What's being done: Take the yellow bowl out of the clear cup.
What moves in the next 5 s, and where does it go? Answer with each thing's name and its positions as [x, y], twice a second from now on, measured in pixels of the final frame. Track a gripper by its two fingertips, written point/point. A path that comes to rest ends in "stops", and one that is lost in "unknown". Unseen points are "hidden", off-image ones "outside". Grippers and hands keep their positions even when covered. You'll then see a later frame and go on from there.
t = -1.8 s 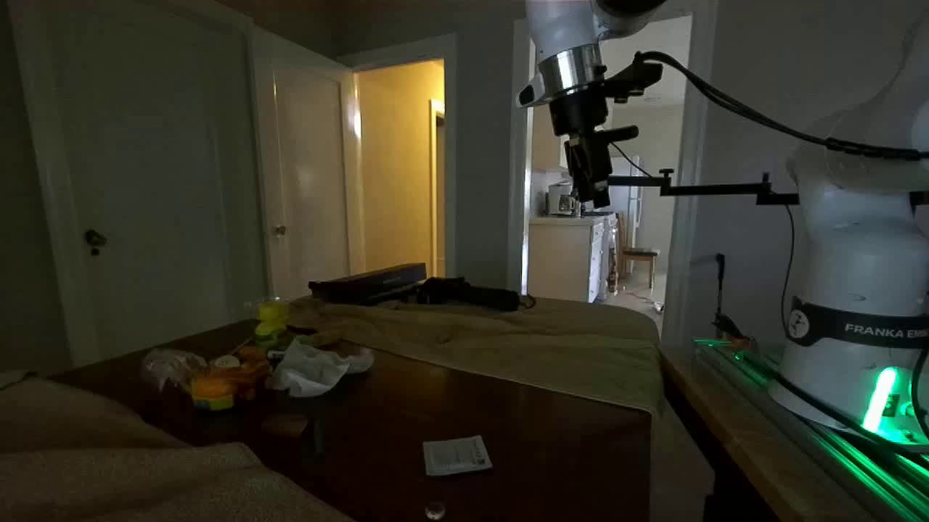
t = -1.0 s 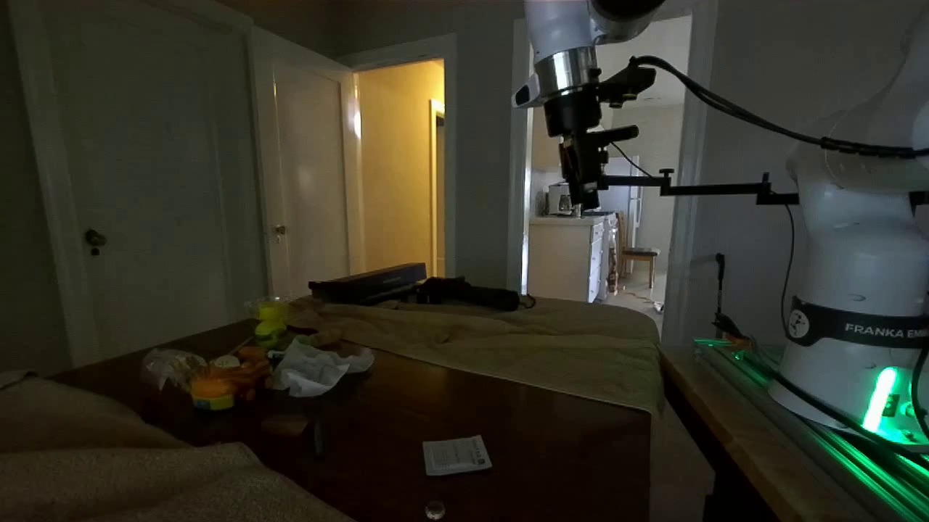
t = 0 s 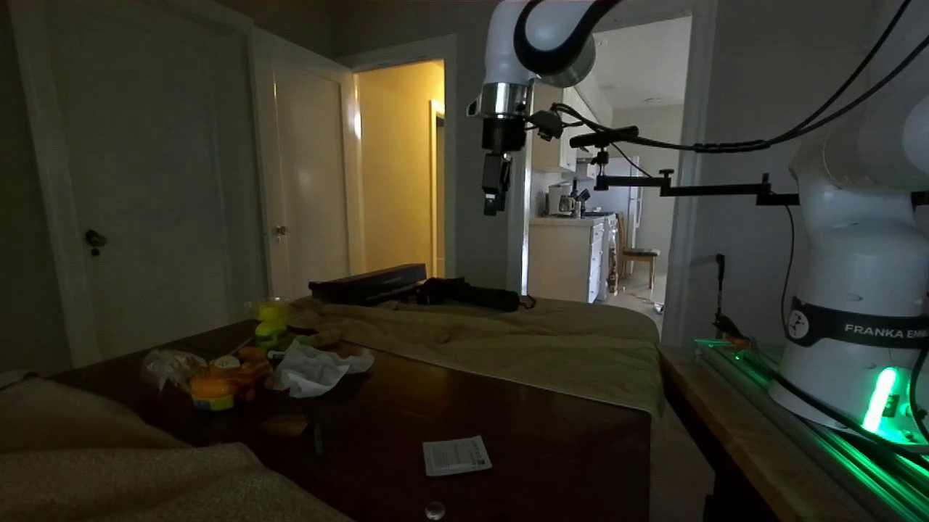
gripper: [498, 211]/[489, 216] [492, 215]/[478, 219] [432, 216]/[407, 215] [383, 219]/[354, 218] [371, 217]/[342, 215] [362, 232]/[329, 229] [334, 250]/[298, 247] [321, 258]/[285, 254] [320, 260]/[283, 256] [316, 275]/[280, 270] [300, 283]/[265, 277]

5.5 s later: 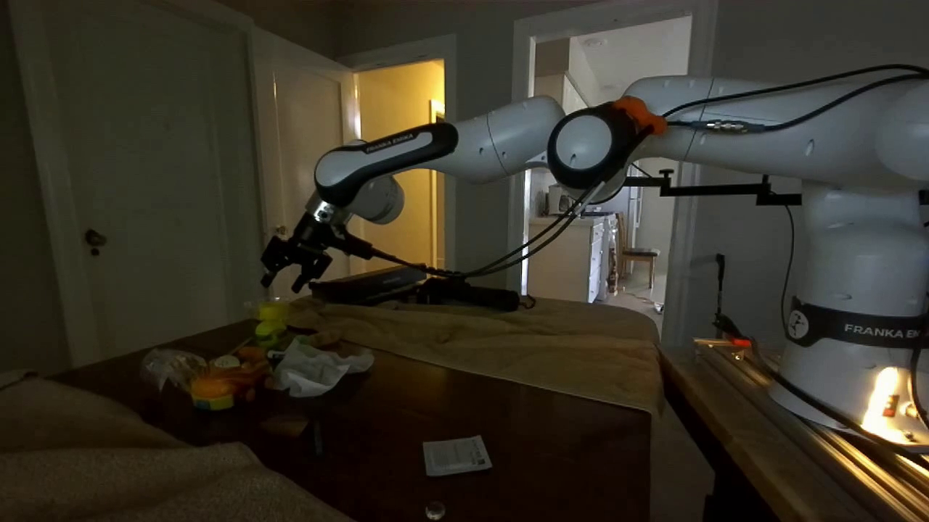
clear cup: [269, 320] [269, 320] [269, 320] [269, 320] [269, 320] [270, 320] [276, 321] stops
light green toy: [269, 331] [269, 331] [269, 331] [269, 331] [269, 331] [270, 331] [276, 331] [282, 331] stops
gripper: [295, 291]/[266, 286] [294, 297]/[272, 293] [287, 302]/[279, 301] [284, 291]/[266, 287] [282, 298]/[267, 296] [290, 298]/[276, 298] [289, 298]/[277, 299] [274, 309]/[264, 310] [269, 316]/[260, 316] [276, 294]/[263, 295] [283, 294]/[271, 295]

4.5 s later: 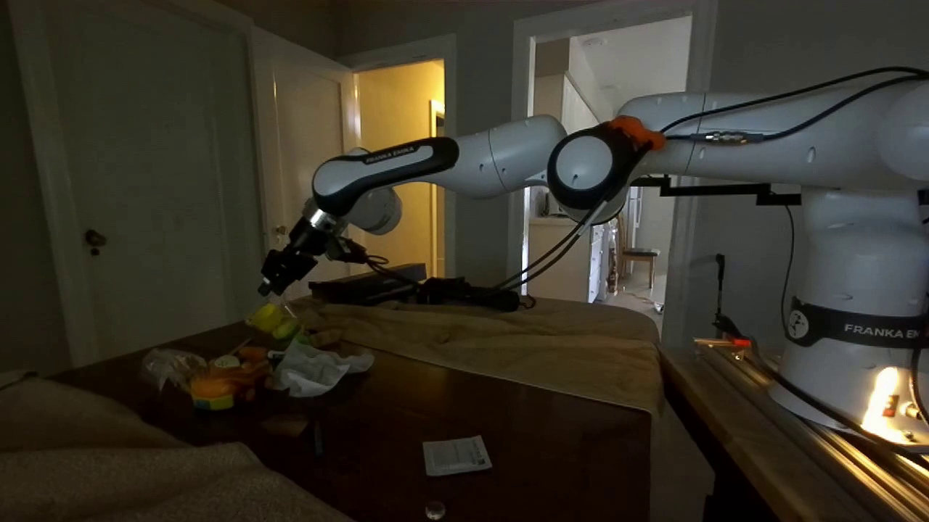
yellow bowl: [266, 318] [272, 311] [280, 309] [286, 312] stops
gripper: [277, 294]/[263, 294] [283, 294]/[271, 295] [284, 298]/[273, 299] [280, 291]/[268, 291] [276, 287]/[265, 287] [285, 278]/[272, 278] [291, 286]/[279, 286] [301, 291]/[289, 291] [306, 298]/[293, 298] [306, 306]/[294, 307] [311, 307]/[301, 307]

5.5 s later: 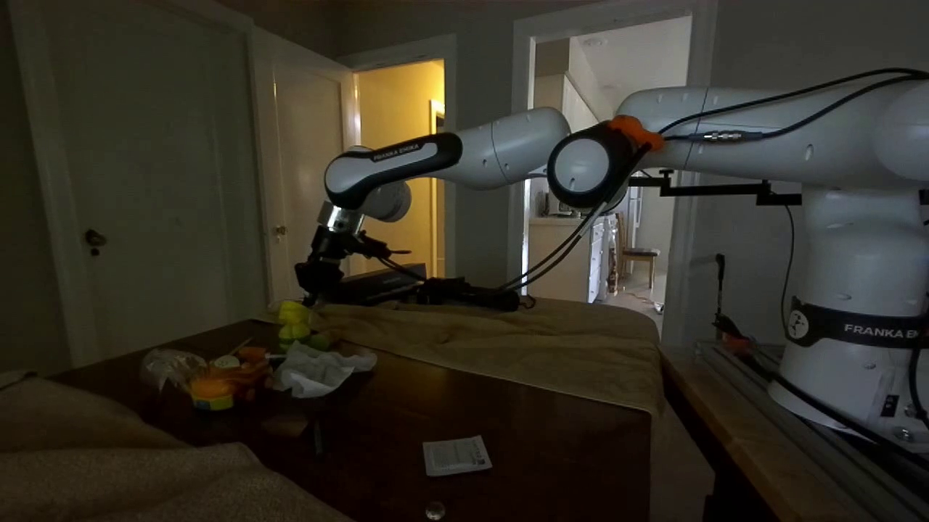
yellow bowl: [293, 313] [296, 312] [299, 312] [300, 312] [301, 311] [301, 311] [302, 310] [291, 289] [263, 275] [238, 300] [256, 350]
gripper: [309, 308]/[308, 308] [309, 303]/[303, 303] [314, 296]/[293, 296] [308, 296]/[289, 296] [302, 299]/[287, 299] [296, 302]/[288, 302] [294, 303]/[292, 303] [286, 277]/[284, 277] [257, 260]/[255, 260] [226, 286]/[225, 286] [249, 339]/[248, 339]

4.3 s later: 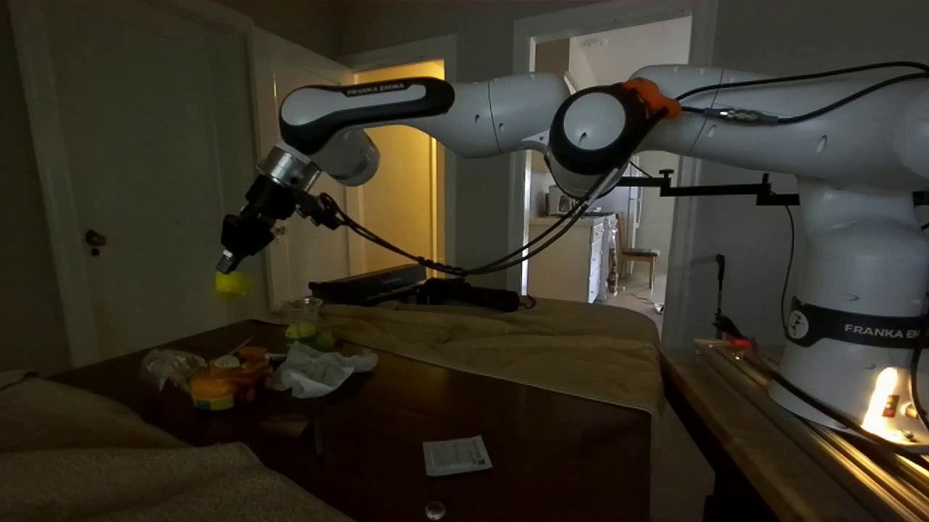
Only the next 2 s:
yellow bowl: [232, 283] [250, 334] [265, 374] [274, 396] [274, 396]
orange and yellow toy: [226, 383] [217, 386] [209, 390] stops
gripper: [227, 271]/[225, 271] [241, 323]/[240, 323] [256, 350]/[252, 352] [257, 305]/[244, 307] [283, 270]/[272, 278]

